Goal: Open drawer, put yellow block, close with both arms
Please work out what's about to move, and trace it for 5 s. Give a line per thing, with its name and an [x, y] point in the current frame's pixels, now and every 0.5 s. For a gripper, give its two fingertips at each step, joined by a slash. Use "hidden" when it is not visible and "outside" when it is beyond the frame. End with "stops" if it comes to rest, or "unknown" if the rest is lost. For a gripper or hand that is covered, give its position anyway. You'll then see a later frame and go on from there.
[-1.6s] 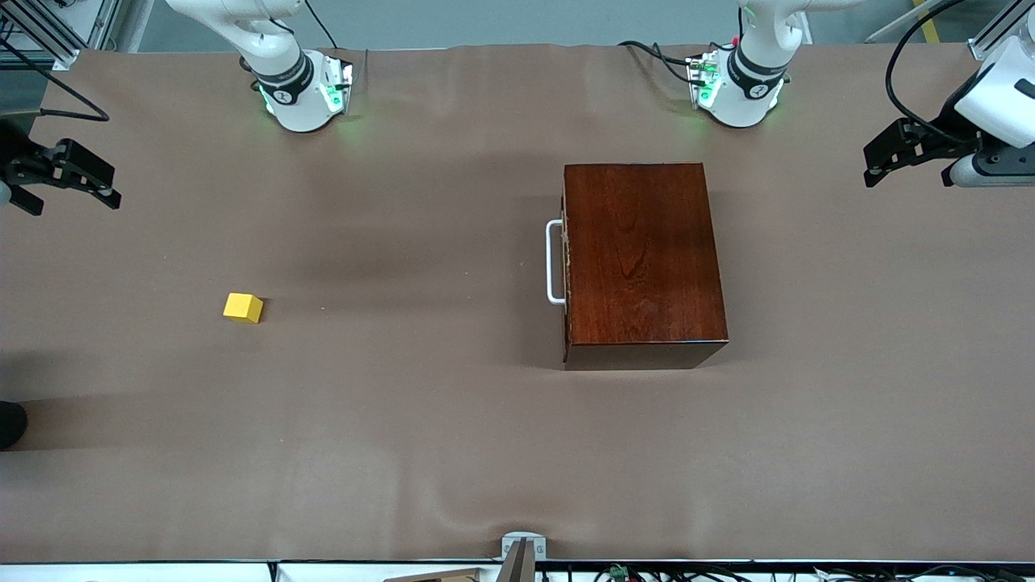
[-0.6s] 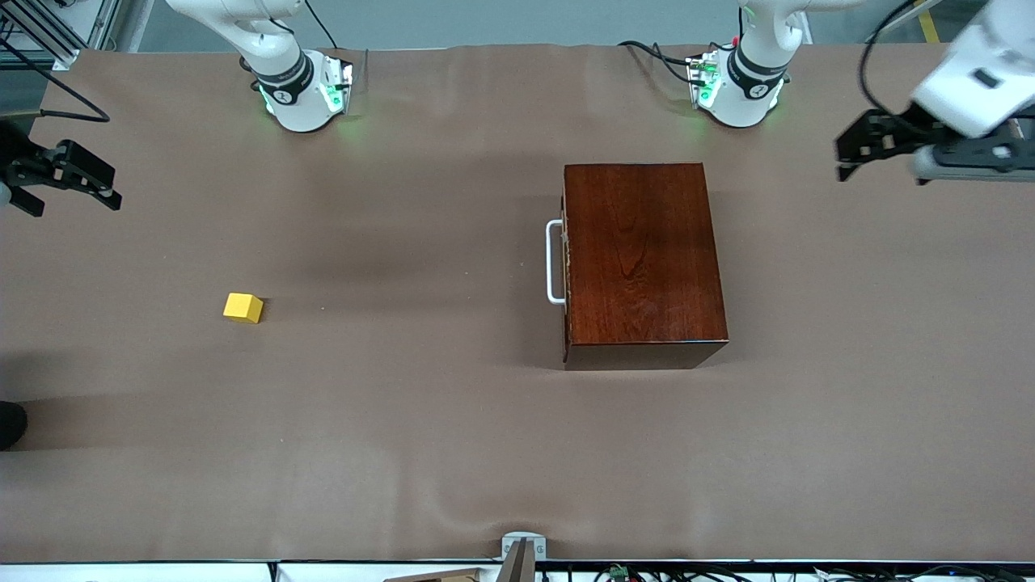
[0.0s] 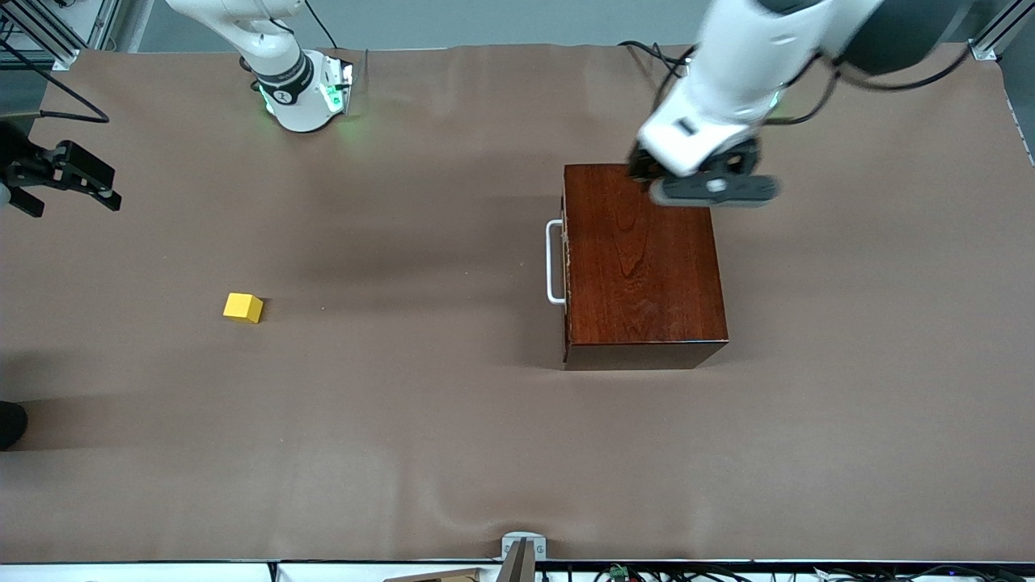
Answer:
wooden drawer with white handle: [632, 265] [632, 265] [632, 265] [632, 265] [632, 265] [631, 265] [627, 265] [615, 265] [593, 266] [558, 267] [558, 267]
robot's left gripper: [648, 186]/[712, 187] [546, 210]/[603, 218] [488, 239]/[539, 239] [502, 247]/[547, 245] [511, 249]/[554, 246] [509, 258]/[552, 252] [502, 267]/[545, 257] [487, 269]/[530, 258] [469, 269]/[513, 259] [414, 253]/[459, 250] [407, 252]/[453, 249]

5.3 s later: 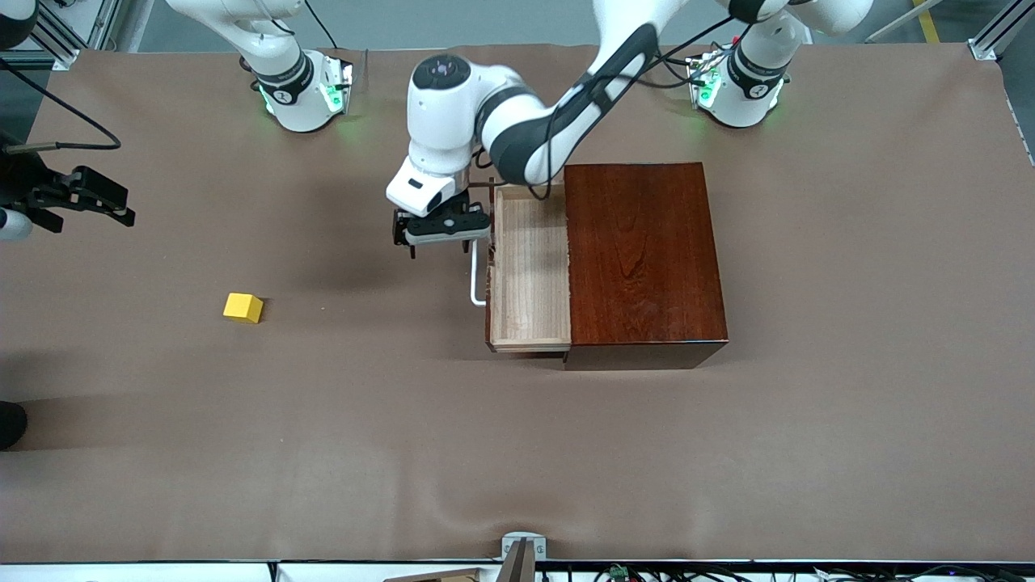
yellow block: [244, 307] [244, 307] [244, 307] [244, 307] [244, 307] [244, 307] [244, 307] [244, 307] [250, 304] [265, 292] [280, 282]
robot's left gripper: [413, 255]/[461, 249] [476, 251]/[532, 237] [604, 243]/[668, 226] [706, 232]/[775, 215] [824, 223]/[902, 215] [903, 207]/[976, 204] [886, 212]/[955, 204] [865, 209]/[934, 205] [861, 203]/[931, 201] stops
robot's right gripper: [64, 226]/[131, 220] [87, 256]/[146, 253] [126, 289]/[180, 286] [157, 307]/[206, 305] [186, 314]/[232, 312] [199, 312]/[240, 313] [212, 309]/[252, 311] [227, 310]/[250, 312] [236, 306]/[258, 309] [242, 293]/[266, 298] [263, 282]/[286, 289]

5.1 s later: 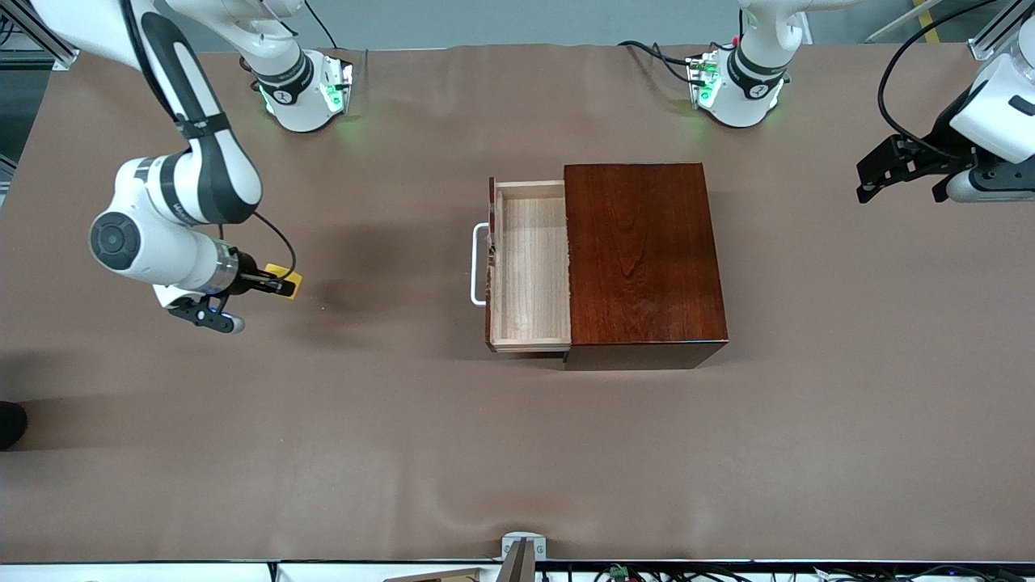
yellow block: [283, 281] [347, 264] [406, 246] [458, 222] [502, 209] [525, 216] [524, 234] [524, 244] stops
robot's left gripper: [863, 198]/[933, 196] [872, 196]/[943, 193] [875, 196]/[944, 193] [873, 196]/[943, 193] [864, 195]/[934, 193] [855, 195]/[925, 194] [853, 195]/[923, 194] [852, 195]/[921, 195] [844, 194]/[913, 195] [787, 202]/[855, 207] [683, 225]/[744, 224]
robot's right gripper: [268, 281]/[291, 288] [329, 265]/[350, 278] [390, 245]/[409, 263] [441, 219]/[456, 241] [486, 200]/[496, 225] [515, 209]/[522, 233] [517, 227]/[523, 251] [517, 233]/[524, 258] [509, 228]/[519, 272] [484, 241]/[493, 289] [419, 252]/[436, 303]

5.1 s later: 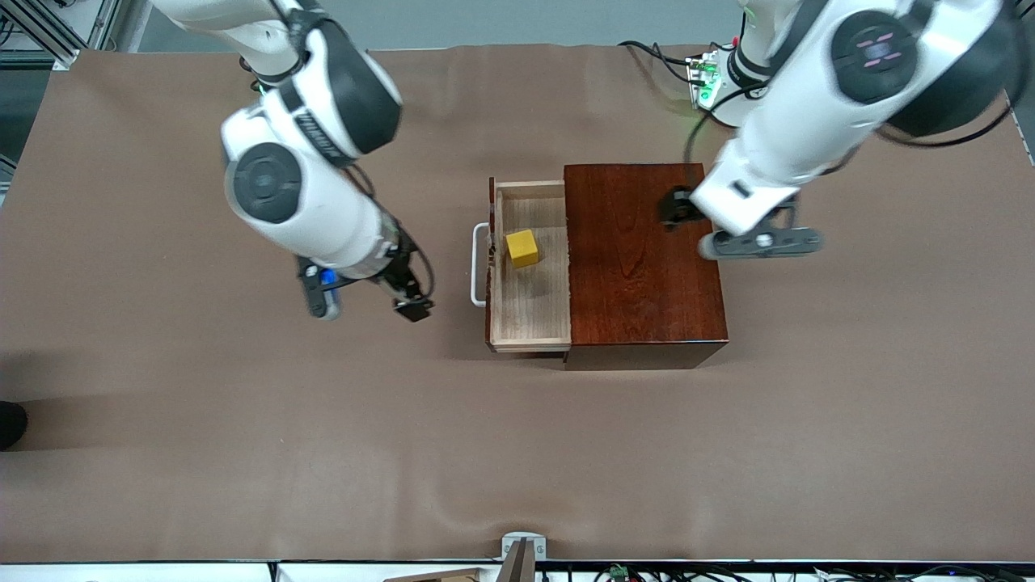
wooden drawer with white handle: [558, 267] [558, 267] [558, 267] [558, 267] [560, 267] [568, 268] [603, 266] [628, 265] stops
robot's left gripper: [666, 227]/[726, 224] [536, 254]/[587, 239] [458, 279]/[498, 253] [426, 292]/[459, 266] [428, 286]/[458, 259] [442, 288]/[471, 260] [486, 292]/[513, 258] [515, 294]/[539, 257] [520, 295]/[542, 258] [496, 278]/[522, 242] [509, 237]/[542, 197]
robot's right gripper: [408, 253]/[426, 304] [332, 263]/[358, 313] [253, 261]/[291, 301] [167, 236]/[221, 254] [89, 217]/[157, 209] [77, 206]/[145, 193] stops

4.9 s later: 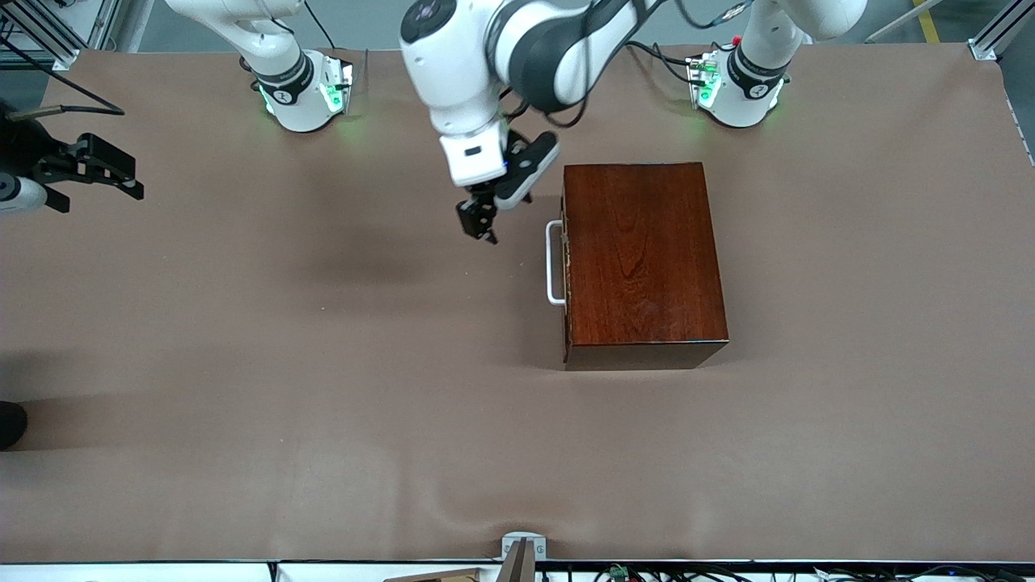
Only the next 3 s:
robot's left gripper: [492, 242]/[524, 204] [581, 235]/[622, 192] [709, 216]/[765, 180] [816, 222]/[883, 197] [854, 196]/[928, 190] [839, 180]/[910, 180] [861, 178]/[934, 180]
robot's right gripper: [72, 205]/[140, 193] [69, 207]/[137, 195] [65, 207]/[134, 196] [64, 207]/[133, 195] [63, 207]/[132, 196] [50, 200]/[120, 190] [16, 188]/[89, 180]

